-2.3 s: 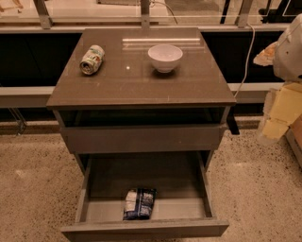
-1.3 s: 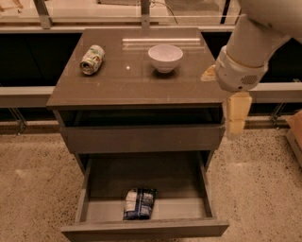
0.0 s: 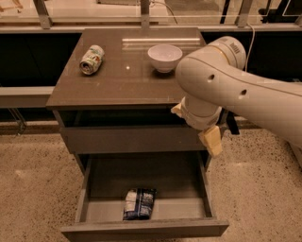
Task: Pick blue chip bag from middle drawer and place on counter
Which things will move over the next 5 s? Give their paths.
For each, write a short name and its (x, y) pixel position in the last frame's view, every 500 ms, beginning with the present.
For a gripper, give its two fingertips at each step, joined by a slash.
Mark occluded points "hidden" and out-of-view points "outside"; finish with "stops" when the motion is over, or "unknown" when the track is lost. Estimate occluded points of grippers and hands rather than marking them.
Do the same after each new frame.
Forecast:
robot gripper with yellow fingers: (171, 111)/(215, 156) (168, 109)/(213, 154) (152, 125)/(201, 162) (134, 146)/(188, 173) (127, 156)/(182, 177) (120, 163)/(173, 177) (115, 177)/(166, 183) (120, 193)/(169, 197) (123, 203)/(167, 208) (126, 208)/(159, 213) (131, 209)/(148, 211)

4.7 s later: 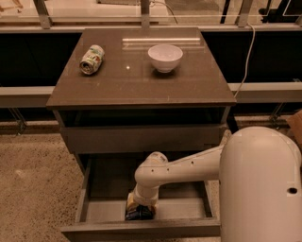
blue chip bag: (140, 206) (137, 202) (129, 190) (127, 176) (128, 167) (128, 149) (128, 125) (123, 100) (112, 76) (103, 61) (106, 65)
robot gripper with yellow fingers: (128, 209)/(154, 213) (130, 205)/(145, 207) (127, 191)/(137, 195) (125, 180)/(134, 182) (126, 170)/(134, 172) (128, 153)/(136, 155) (128, 130)/(137, 132) (123, 103)/(133, 106) (112, 78)/(124, 82) (101, 62)/(118, 69) (96, 62)/(122, 76)

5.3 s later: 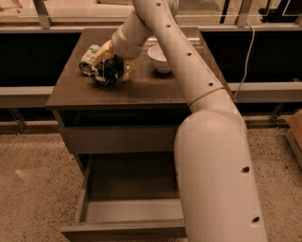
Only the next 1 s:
robot gripper with yellow fingers: (93, 63)/(125, 80) (86, 51)/(134, 78) (93, 45)/(137, 68)

